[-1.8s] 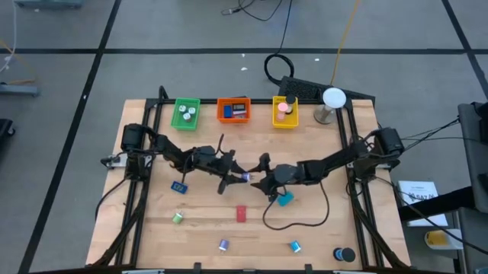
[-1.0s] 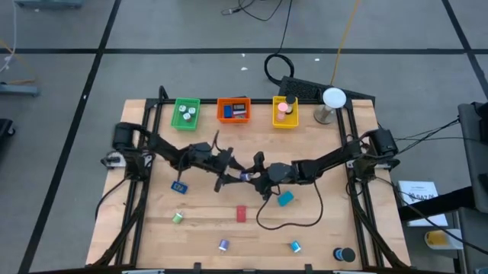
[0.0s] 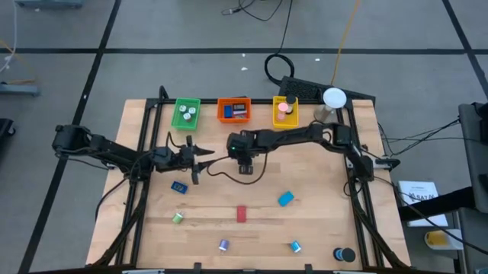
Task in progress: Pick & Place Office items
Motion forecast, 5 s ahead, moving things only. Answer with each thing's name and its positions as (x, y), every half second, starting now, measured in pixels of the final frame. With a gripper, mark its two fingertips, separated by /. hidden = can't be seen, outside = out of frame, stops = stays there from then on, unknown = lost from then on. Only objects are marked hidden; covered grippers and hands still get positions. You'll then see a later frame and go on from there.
robot's left gripper: (215, 153)/(216, 161) (215, 154)/(216, 161) (215, 154)/(216, 161) (227, 157)/(227, 158) (236, 145)/(237, 155) (241, 144)/(241, 158) (243, 148)/(243, 157) (241, 148)/(242, 154) (203, 115)/(207, 121) (189, 108)/(194, 112) (190, 113)/(194, 116)
robot's right gripper: (239, 159)/(240, 153) (238, 160)/(238, 151) (244, 156)/(244, 147) (269, 151)/(269, 150) (274, 148)/(274, 148) stops

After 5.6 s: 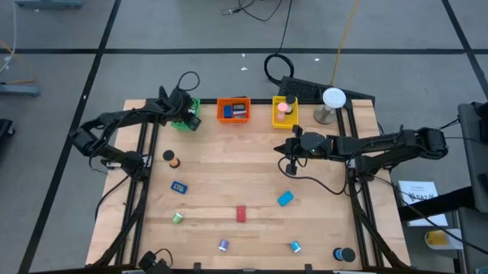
robot's left gripper: (188, 112)/(192, 116) (190, 114)/(195, 117) (192, 112)/(197, 115) (189, 108)/(197, 113) (187, 116)/(189, 118) (192, 120)/(192, 120) (190, 116)/(190, 116) (188, 113)/(188, 113) (205, 121)/(205, 121) (223, 147)/(223, 148) (217, 171)/(217, 172)

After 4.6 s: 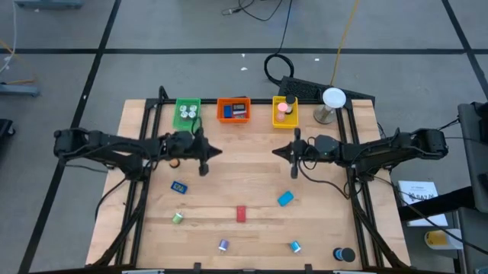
dark blue eraser: (179, 187) hidden hidden hidden hidden (223, 153) hidden hidden (224, 146) (228, 131) (229, 116)
robot's left gripper: (223, 151)/(223, 152) (213, 173)/(213, 174) (187, 181)/(189, 189) (182, 182)/(183, 196) (190, 185)/(190, 192) (218, 166)/(220, 173) (225, 144)/(228, 150) (223, 140)/(227, 150) (223, 141)/(225, 152) (223, 145)/(224, 151) (225, 111)/(229, 116)

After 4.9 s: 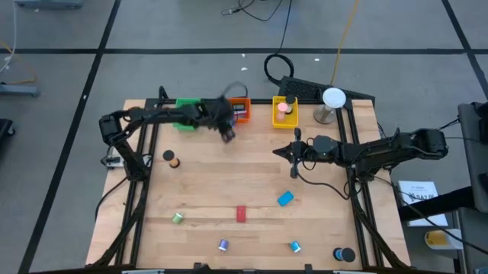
dark blue eraser: (230, 119) (226, 101) (228, 110) stops
robot's left gripper: (227, 122)/(230, 127) (221, 101)/(226, 103) (222, 106)/(228, 107) (227, 109)/(233, 110) (224, 108)/(233, 109) (222, 100)/(230, 105) (234, 132)/(234, 133) (231, 150)/(232, 152) (232, 154)/(232, 157) stops
robot's right gripper: (273, 151)/(273, 151) (273, 151)/(273, 151) (273, 151)/(273, 151) (273, 151)/(273, 151) (273, 151)/(273, 151) (273, 151)/(273, 151) (273, 150)/(273, 150) (273, 157)/(272, 157) (280, 152)/(280, 152) (299, 167)/(300, 164) (325, 202)/(325, 202)

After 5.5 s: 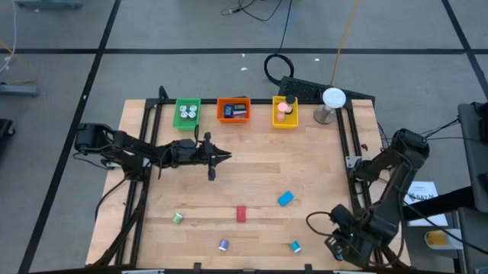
robot's right gripper: (339, 236)/(344, 232) (342, 255)/(351, 246) (343, 259)/(353, 249) (343, 266)/(352, 256) (346, 266)/(353, 259) (346, 257)/(352, 249) (333, 211)/(339, 203) (306, 167)/(309, 159) (297, 162)/(301, 152) (295, 151)/(298, 141) (307, 149)/(307, 149)

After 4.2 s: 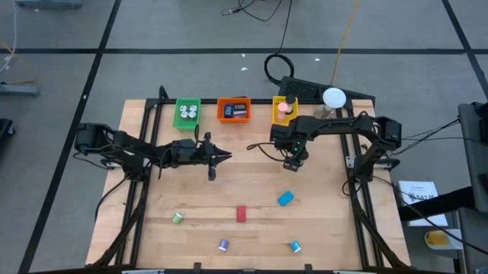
blue bottle with black cap: hidden hidden hidden (298, 156) (297, 151) (297, 148) (296, 148) (295, 139) (294, 126) hidden hidden
robot's right gripper: (294, 162)/(297, 150) (303, 146)/(305, 141) (311, 150)/(313, 148) (299, 161)/(309, 148) (296, 158)/(306, 144) (292, 152)/(303, 139) (291, 146)/(301, 137) (290, 141)/(297, 135) (294, 111)/(302, 106) (290, 107)/(297, 102) (288, 107)/(295, 103)

